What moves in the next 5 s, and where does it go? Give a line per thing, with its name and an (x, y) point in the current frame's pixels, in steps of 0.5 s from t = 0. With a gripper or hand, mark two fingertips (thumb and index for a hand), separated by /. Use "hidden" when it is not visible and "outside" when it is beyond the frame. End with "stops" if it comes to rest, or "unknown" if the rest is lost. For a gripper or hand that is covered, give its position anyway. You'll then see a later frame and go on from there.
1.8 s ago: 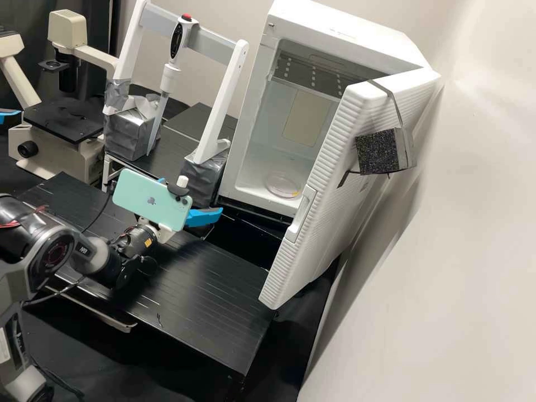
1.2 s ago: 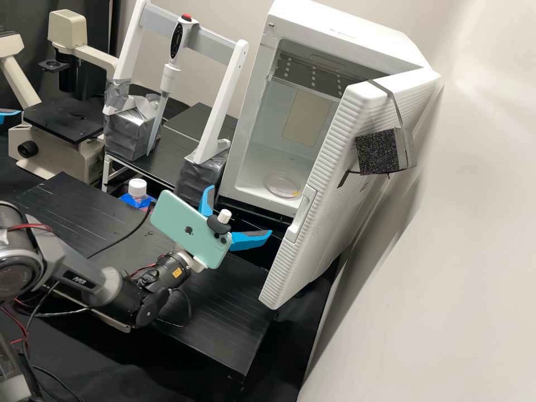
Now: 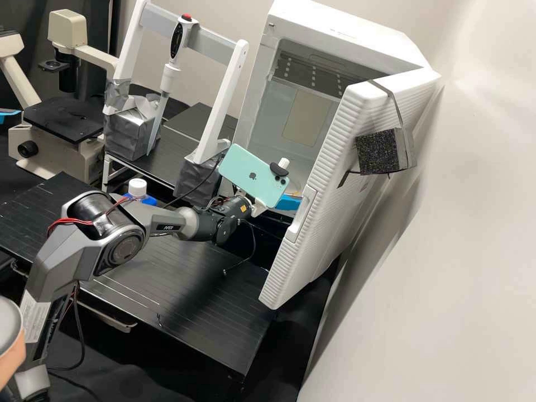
grey handheld VR controller: (3, 330) (12, 338) (15, 351) (18, 363) (16, 339) (13, 306) (9, 276) (9, 278) (9, 294) (7, 304) hidden
human hand: (0, 369)/(20, 337) (2, 385)/(42, 350) (5, 392)/(45, 364) (9, 400)/(47, 378) (7, 377)/(46, 353) (4, 347)/(43, 319) (2, 317)/(40, 286) (2, 319)/(39, 288) (2, 335)/(37, 307) (2, 342)/(36, 311) outside
robot's right gripper: (307, 201)/(259, 164) (307, 196)/(258, 162) (297, 190)/(269, 170) (296, 193)/(268, 173) (296, 194)/(268, 174) (299, 190)/(271, 171) (309, 189)/(280, 169) (314, 182)/(284, 163) (311, 181)/(282, 160) (306, 187)/(277, 167) (316, 193)/(266, 160)

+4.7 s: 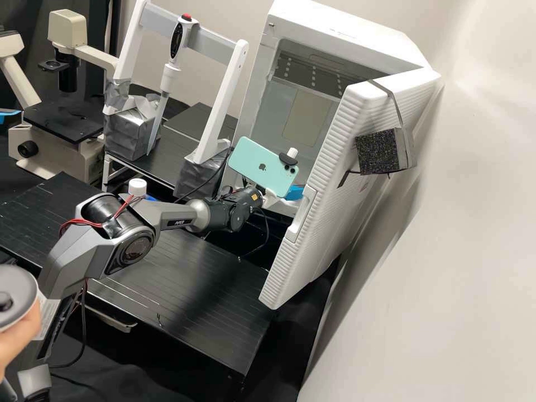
grey handheld VR controller: (7, 304) hidden hidden hidden hidden (3, 330) (4, 337) (6, 341) (8, 340) (8, 332) (10, 318)
human hand: (2, 342)/(36, 307) outside outside outside outside (0, 365)/(20, 337) (0, 375)/(26, 346) (1, 381)/(33, 351) (2, 380)/(38, 348) (2, 372)/(37, 342) (2, 357)/(42, 327)
robot's right gripper: (316, 195)/(266, 161) (315, 193)/(265, 160) (320, 190)/(269, 153) (315, 199)/(265, 163) (306, 202)/(256, 169) (312, 200)/(261, 168) (306, 199)/(256, 167) (299, 191)/(270, 172) (300, 189)/(271, 170) stops

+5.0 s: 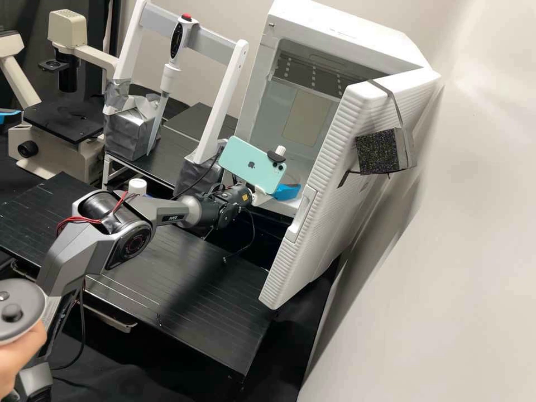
clear petri dish: (283, 185) hidden hidden hidden (282, 184) (275, 192) (263, 201) (245, 217) (208, 204) (158, 182) (108, 169)
grey handheld VR controller: (10, 318) (11, 288) (1, 254) hidden hidden hidden hidden hidden hidden hidden hidden
human hand: (2, 357)/(42, 327) (2, 328)/(42, 296) (0, 293)/(9, 271) outside outside outside outside outside outside outside outside
robot's right gripper: (299, 186)/(270, 167) (306, 186)/(278, 166) (313, 187)/(285, 166) (311, 189)/(282, 168) (304, 186)/(273, 167) (293, 198)/(261, 179) (281, 209)/(248, 190) (265, 226)/(230, 206) (232, 212)/(194, 196) (184, 186)/(141, 175) (130, 171)/(82, 164)

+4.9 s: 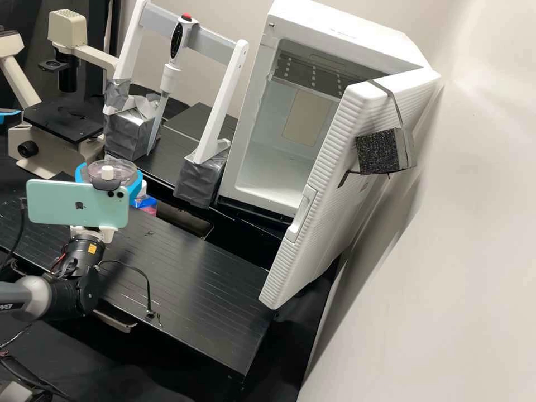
clear petri dish: (111, 173) (98, 152) (85, 131) (64, 116) hidden hidden hidden hidden hidden hidden hidden
robot's right gripper: (139, 174)/(91, 167) (112, 160)/(63, 154) (110, 131)/(63, 124) (88, 110)/(40, 108) (79, 102)/(32, 98) (68, 102)/(23, 98) (71, 97)/(28, 93) (73, 92)/(31, 87) (81, 114)/(40, 109) (83, 110)/(43, 105) (86, 107)/(47, 103)

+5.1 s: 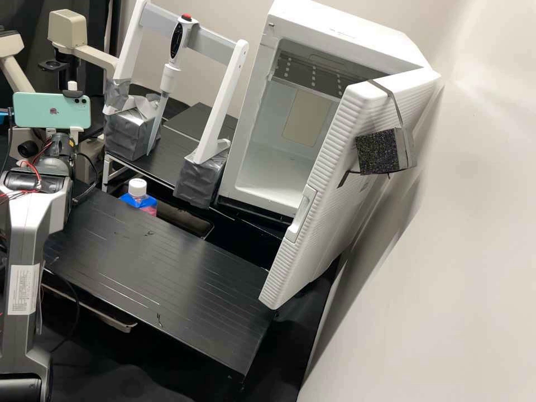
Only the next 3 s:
robot's right gripper: (88, 107)/(49, 102) (90, 104)/(51, 100) (103, 107)/(38, 101) (103, 108)/(38, 103) (107, 118)/(41, 112) (99, 113)/(27, 112) (122, 130)/(42, 126)

